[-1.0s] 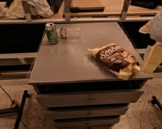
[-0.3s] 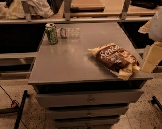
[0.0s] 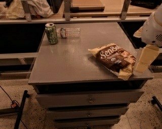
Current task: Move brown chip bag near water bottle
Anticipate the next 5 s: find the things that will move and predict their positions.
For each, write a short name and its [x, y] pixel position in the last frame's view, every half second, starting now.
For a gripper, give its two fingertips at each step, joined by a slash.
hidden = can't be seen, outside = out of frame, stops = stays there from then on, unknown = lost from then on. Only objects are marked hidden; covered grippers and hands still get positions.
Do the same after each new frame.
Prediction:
brown chip bag: [116, 60] [116, 60] [116, 60] [116, 59] [115, 58] [112, 52] [109, 45] [107, 39] [107, 36] [106, 35] [104, 36]
robot gripper: [137, 74]/[134, 36] [130, 76]/[132, 43] [126, 76]/[129, 50] [123, 74]/[127, 57] [121, 72]/[125, 64] [117, 64]/[121, 56] [113, 55]/[116, 48] [110, 48]/[113, 42] [109, 44]/[112, 38] [108, 43]/[111, 38] [105, 45]/[110, 36]

